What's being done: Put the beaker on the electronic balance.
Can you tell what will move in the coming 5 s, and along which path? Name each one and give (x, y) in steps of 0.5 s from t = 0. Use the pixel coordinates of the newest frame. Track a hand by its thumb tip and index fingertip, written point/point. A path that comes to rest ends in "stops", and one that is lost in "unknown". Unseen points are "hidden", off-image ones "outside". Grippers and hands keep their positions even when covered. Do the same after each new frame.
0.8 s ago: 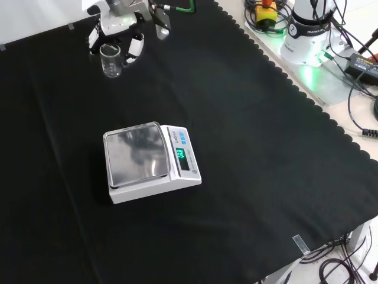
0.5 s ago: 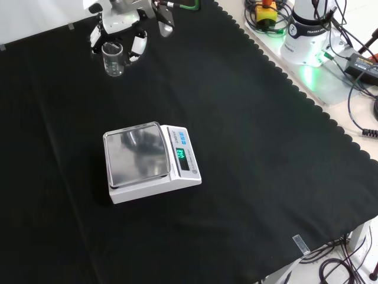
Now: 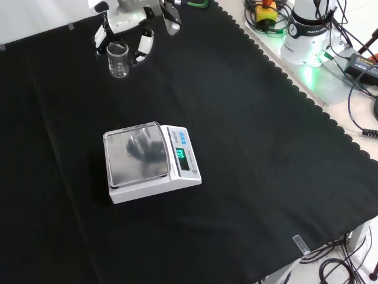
clear glass beaker: (118, 60) (124, 73) (125, 84) (126, 95) (137, 108) (147, 120) (150, 131) (144, 141) (140, 142) (136, 143) (136, 143)
white five-fingered robot hand: (132, 63)/(100, 59) (139, 75)/(106, 71) (140, 87)/(106, 83) (142, 98)/(107, 95) (152, 111)/(119, 110) (161, 122)/(130, 124) (163, 132)/(135, 133) (156, 141)/(128, 143) (152, 142)/(124, 144) (148, 143)/(120, 146) (151, 134)/(105, 130)

